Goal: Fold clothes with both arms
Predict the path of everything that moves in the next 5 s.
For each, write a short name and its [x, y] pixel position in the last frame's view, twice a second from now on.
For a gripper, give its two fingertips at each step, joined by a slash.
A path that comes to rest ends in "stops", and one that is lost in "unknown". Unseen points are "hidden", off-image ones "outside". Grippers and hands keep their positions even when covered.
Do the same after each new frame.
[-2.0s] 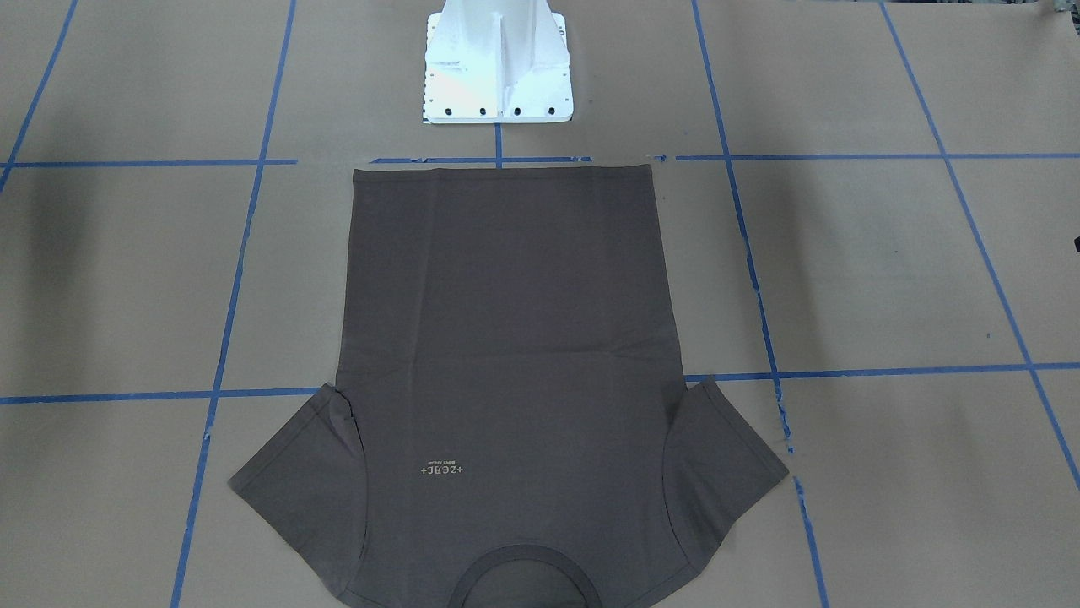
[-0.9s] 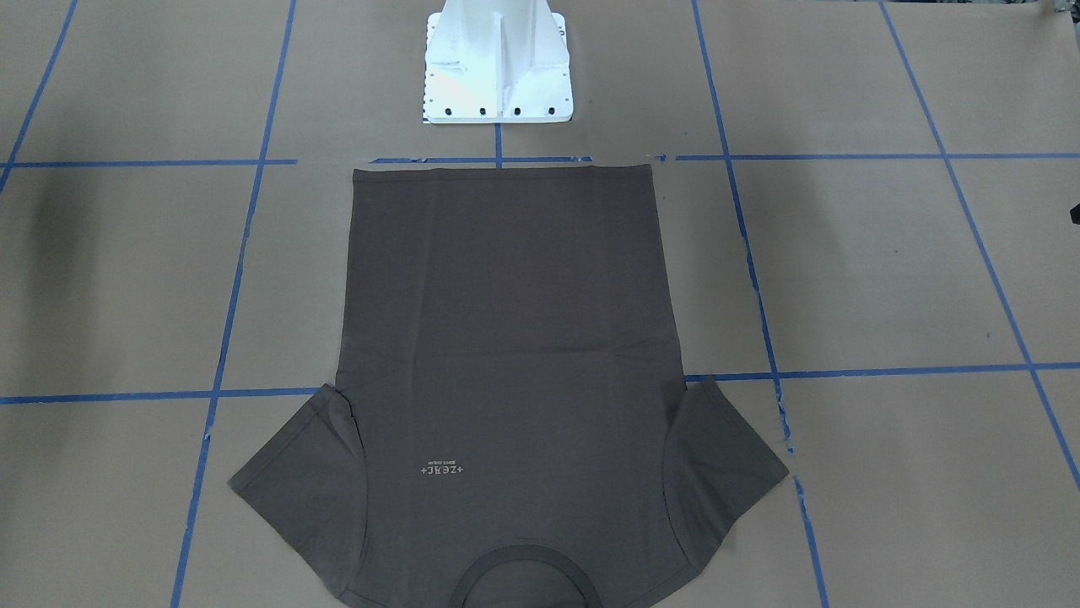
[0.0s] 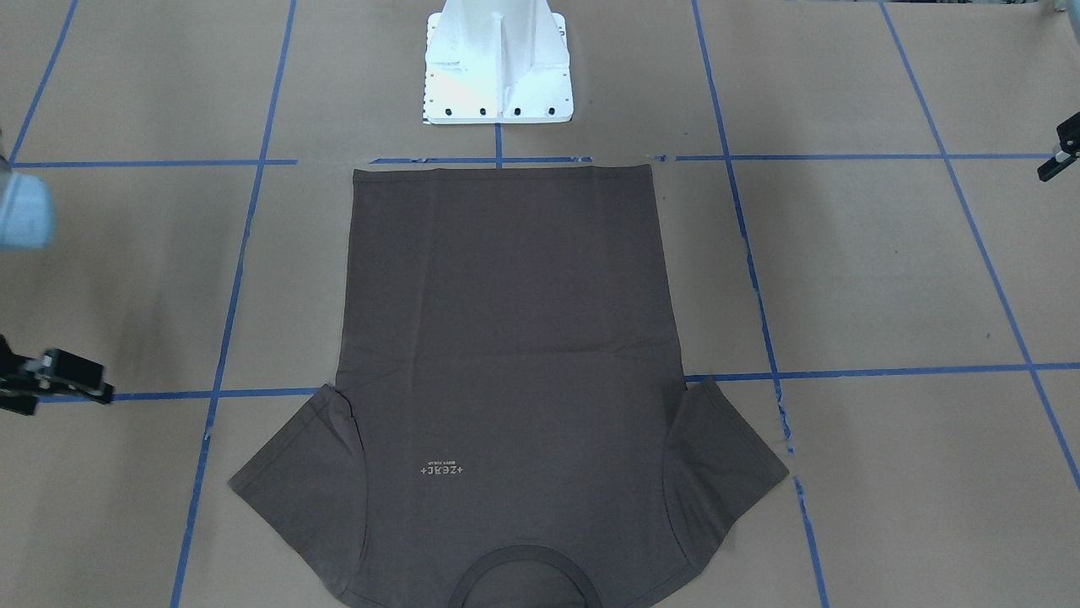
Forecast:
robot's left gripper: outside/[1040, 179] outside/[1030, 168] outside/[1030, 168] outside/[1029, 166] outside/[1025, 162] outside/[1025, 160] outside/[1023, 158] [1072, 197]/[1017, 165] [997, 260]/[942, 236] [870, 345]/[812, 336] [787, 397]/[732, 397]
robot's right gripper: [107, 394]/[37, 405] [225, 472]/[168, 464] [254, 492]/[204, 481] [254, 487]/[218, 480] [246, 481]/[241, 480] [307, 475]/[306, 474] [423, 467]/[419, 467] [471, 466]/[425, 458] [430, 430]/[371, 422] [301, 381]/[249, 374] [246, 334]/[197, 329]

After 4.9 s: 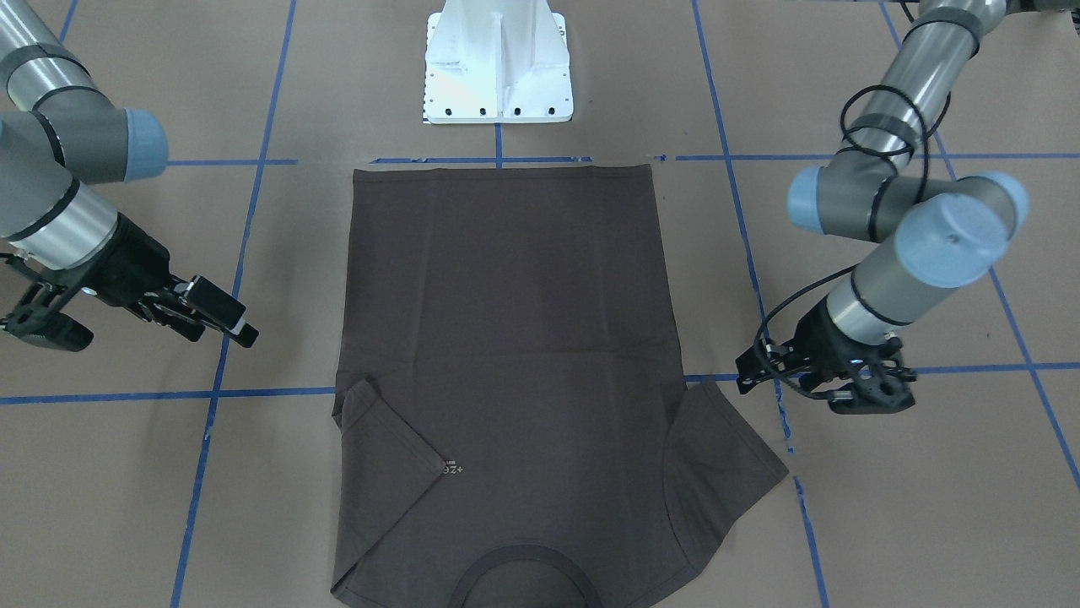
robot's left gripper: [801, 387]/[745, 386] [777, 423]/[725, 426] [788, 454]/[743, 458] [788, 459]/[752, 462] [767, 467]/[766, 467] [739, 481]/[738, 481] [654, 478]/[652, 478] [626, 465]/[623, 465] [603, 417]/[568, 421] [635, 318]/[596, 314] [666, 270]/[623, 260]
robot's right gripper: [254, 343]/[205, 338] [232, 317]/[184, 313] [228, 315]/[181, 311] [232, 315]/[184, 311] [233, 315]/[185, 311] [234, 315]/[186, 311] [240, 311]/[193, 308] [242, 311]/[194, 307] [248, 308]/[201, 305] [357, 243]/[310, 236] [400, 181]/[358, 168]

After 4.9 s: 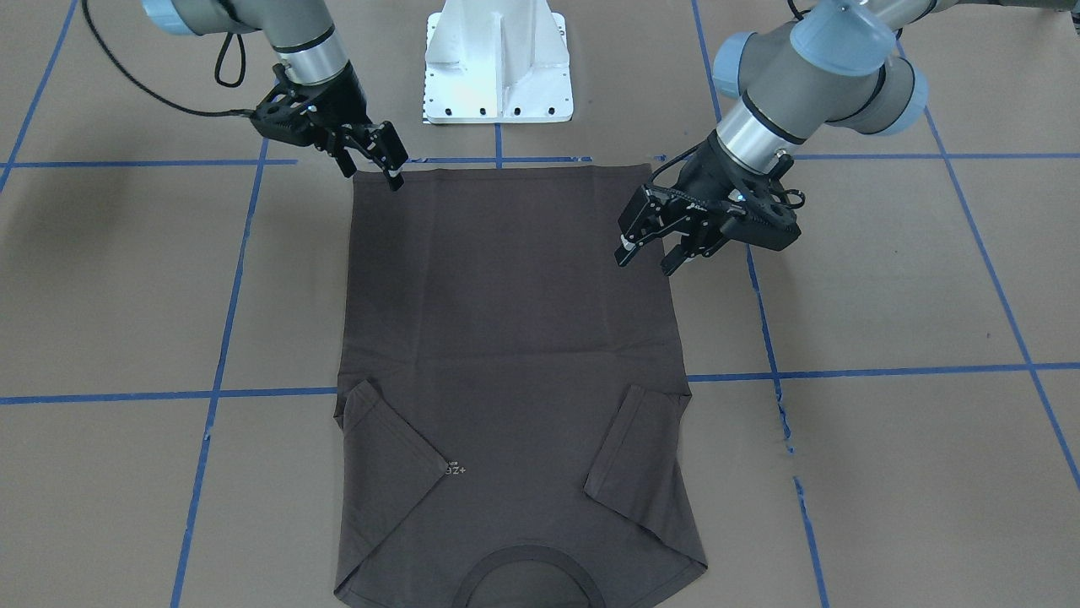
robot's left gripper: [662, 272]/[620, 263] [673, 272]/[630, 263] [674, 272]/[629, 262] [675, 272]/[629, 262] [675, 271]/[629, 262] [674, 267]/[629, 261] [667, 216]/[629, 219] [667, 189]/[631, 197] [666, 172]/[633, 181] stops
robot's right gripper: [398, 187]/[355, 175] [393, 174]/[358, 159] [384, 178]/[351, 162] [379, 184]/[350, 169] [365, 181]/[360, 178] [368, 166]/[367, 166] stops

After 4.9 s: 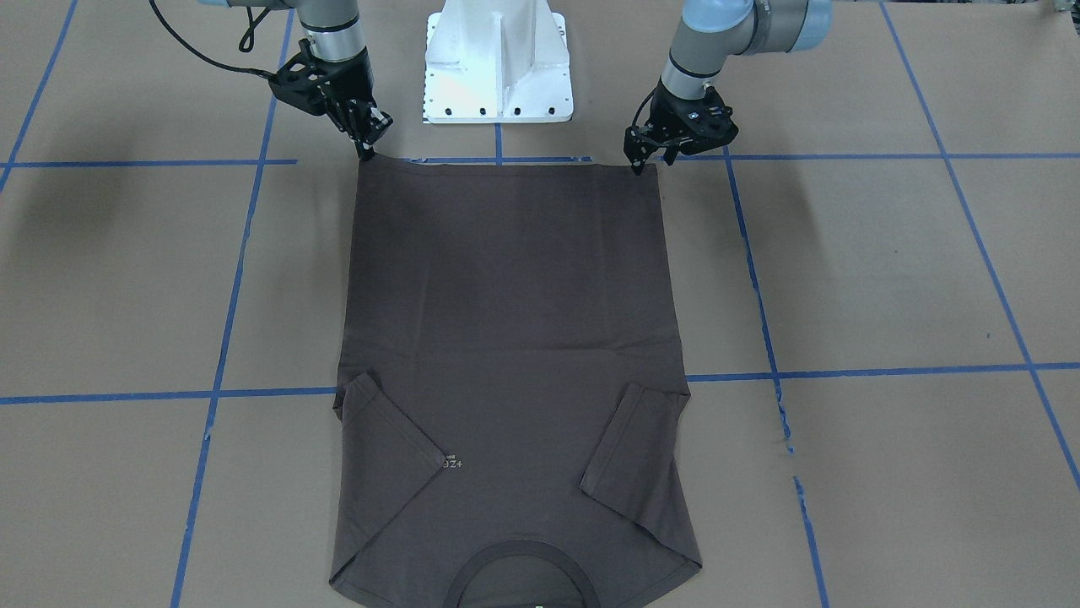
dark brown T-shirt: [511, 392] [511, 391] [511, 391] [510, 386] [501, 354] [492, 322] [491, 322] [497, 350] [503, 377] [506, 389] [508, 393]
robot's left gripper: [665, 165]/[635, 173] [662, 164]/[635, 171] [650, 166]/[644, 167] [643, 149]/[643, 149] [626, 65]/[626, 65] [620, 67]/[620, 67] [644, 215]/[644, 215] [674, 350]/[673, 350] [689, 412]/[688, 412] [710, 437]/[709, 438] [711, 441]/[707, 442]
robot's right gripper: [369, 159]/[367, 158] [369, 159]/[368, 158] [368, 159]/[367, 158] [364, 152]/[364, 152] [344, 75]/[342, 74] [337, 100]/[335, 99] [359, 201]/[358, 201] [332, 304]/[331, 304] [335, 391]/[334, 390] [326, 442]/[325, 441] [334, 464]/[331, 463]

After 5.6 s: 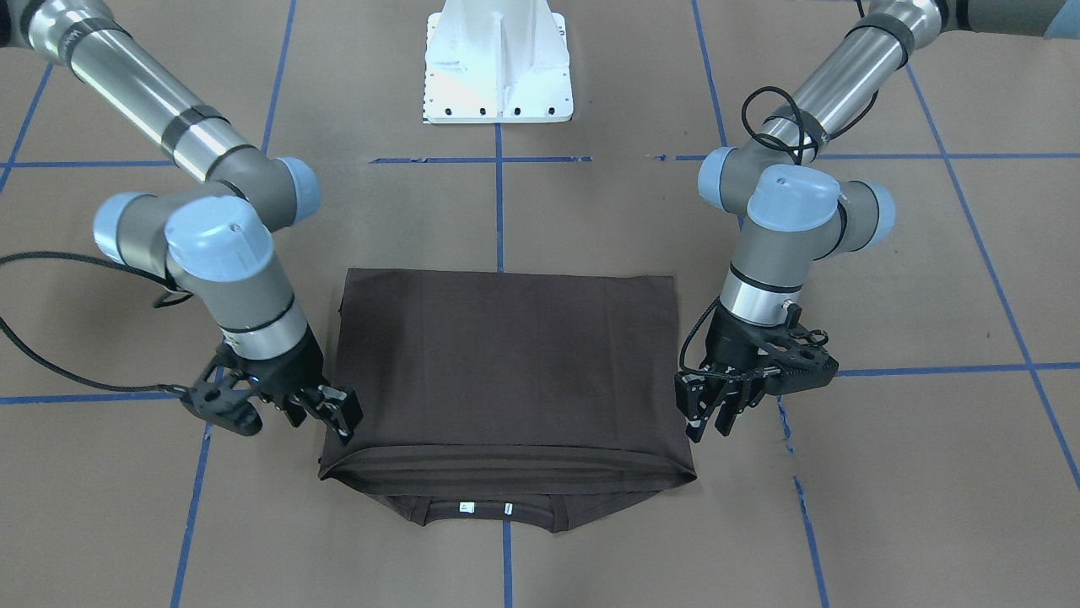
dark brown T-shirt: [508, 393] [508, 393] [508, 393] [508, 393] [508, 393] [505, 388] [477, 335] [448, 283] [427, 243] stops
robot's left gripper: [719, 433]/[692, 439] [720, 408]/[692, 412] [719, 391]/[690, 394] [717, 388]/[688, 391] [715, 386]/[686, 389] [714, 386]/[685, 389] [709, 384]/[680, 387] [690, 375]/[661, 376] [631, 307]/[604, 307] [601, 233]/[574, 237] [609, 223]/[582, 228]
robot's right gripper: [347, 443]/[303, 427] [330, 370]/[289, 348] [357, 312]/[319, 290] [366, 303]/[331, 283] [366, 299]/[334, 280] [362, 284]/[360, 282] [364, 207]/[363, 207] [347, 83]/[346, 83] [350, 106]/[315, 96] [320, 171]/[281, 159] [314, 187]/[275, 173]

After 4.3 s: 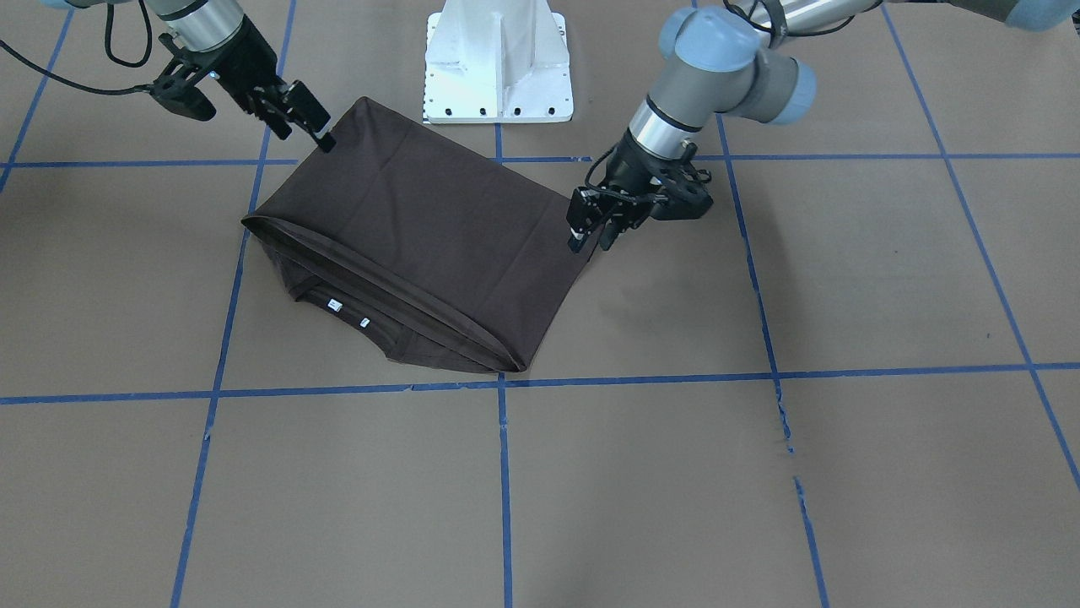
dark brown T-shirt: [427, 243] [427, 243] [427, 243] [427, 243] [454, 256] [485, 281] [512, 322] [539, 362] [552, 382] stops
robot's left gripper: [601, 248]/[573, 250] [609, 224]/[581, 229] [613, 222]/[587, 228] [607, 223]/[593, 227] [615, 218]/[614, 219] [664, 318]/[662, 318] [678, 472]/[674, 473] [712, 395]/[674, 403] [746, 321]/[689, 325] stops
robot's right gripper: [330, 150]/[290, 138] [315, 185]/[276, 171] [314, 187]/[276, 174] [314, 186]/[276, 173] [314, 187]/[276, 174] [315, 188]/[276, 174] [318, 186]/[279, 173] [353, 196]/[314, 185] [464, 229]/[415, 216] [486, 247]/[433, 241] [456, 249]/[403, 245]

